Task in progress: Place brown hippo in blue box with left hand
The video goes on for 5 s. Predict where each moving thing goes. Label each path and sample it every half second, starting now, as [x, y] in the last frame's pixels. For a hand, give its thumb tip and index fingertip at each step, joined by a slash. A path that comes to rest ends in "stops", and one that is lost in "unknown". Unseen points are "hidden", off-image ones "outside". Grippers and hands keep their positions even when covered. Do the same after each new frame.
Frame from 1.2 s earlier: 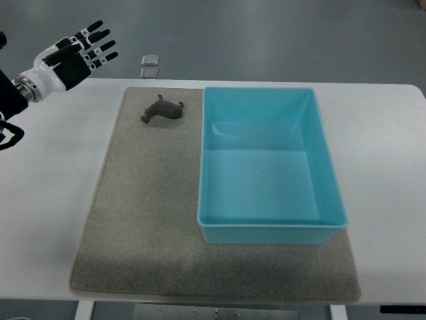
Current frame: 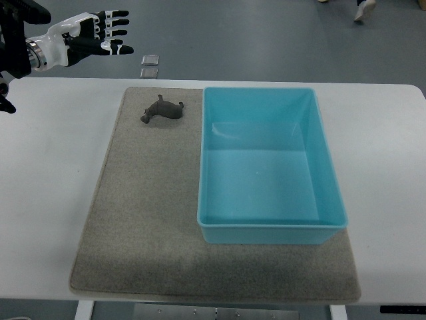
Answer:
brown toy hippo: [164, 110] [164, 110] [164, 110] [164, 110] [164, 110] [164, 110] [164, 108] [162, 102] [158, 92] [188, 76] [232, 83]
black and white robot hand: [132, 51]/[128, 13] [142, 81]/[150, 36] [154, 99]/[171, 57] [158, 113]/[176, 75] [165, 122]/[180, 88] [167, 119]/[179, 100] [167, 114]/[177, 102] [165, 108]/[175, 96] [161, 99]/[170, 87] [192, 83]/[202, 70] [235, 92]/[249, 79]

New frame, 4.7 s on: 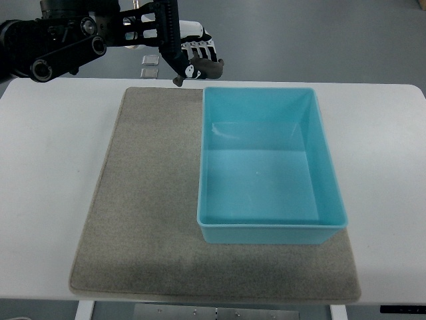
brown toy hippo: [200, 69] [255, 94] [264, 131] [270, 152] [280, 159] stops
black and white robot hand: [204, 77]/[216, 63] [256, 104]/[272, 90] [263, 141]/[279, 131] [264, 162]/[285, 146] [259, 152]/[299, 110] [262, 96]/[283, 41] [226, 61]/[231, 16] [175, 35]/[178, 1] [124, 32]/[141, 6] [105, 40]/[124, 17] [103, 41]/[122, 17]

